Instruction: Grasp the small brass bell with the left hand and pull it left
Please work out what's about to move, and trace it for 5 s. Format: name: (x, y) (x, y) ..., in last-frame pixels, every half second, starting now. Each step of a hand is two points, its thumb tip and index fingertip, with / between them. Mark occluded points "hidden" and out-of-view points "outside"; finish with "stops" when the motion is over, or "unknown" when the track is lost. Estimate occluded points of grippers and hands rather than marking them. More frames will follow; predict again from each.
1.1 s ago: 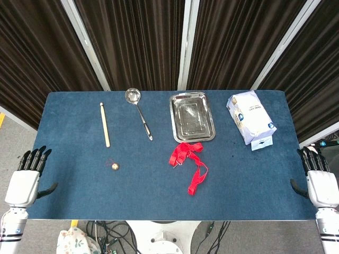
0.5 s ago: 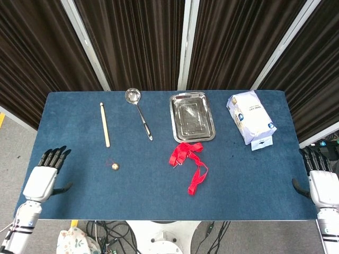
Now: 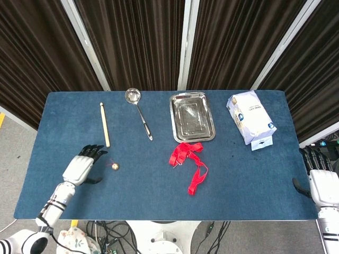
small brass bell: (115, 167) (115, 167) (115, 167) (115, 167) (115, 167) (115, 167) (115, 167) (115, 165) (111, 162) (103, 159) (101, 160)
left robot hand: (102, 178)/(108, 152) (110, 176)/(115, 158) (114, 173)/(118, 160) (115, 170)/(117, 162) (115, 168)/(116, 163) (115, 167)/(115, 164) (114, 167)/(114, 164) (114, 165)/(114, 163) (108, 162)/(108, 159) (100, 160)/(101, 157) (99, 161)/(99, 158)

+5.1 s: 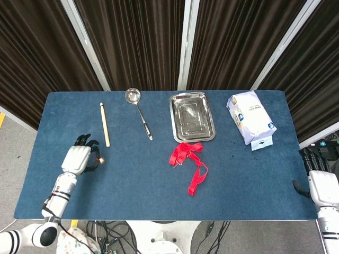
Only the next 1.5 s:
left robot hand: (99, 161)/(99, 158) (101, 164)/(101, 161) (102, 167)/(104, 158) (92, 166)/(93, 142)

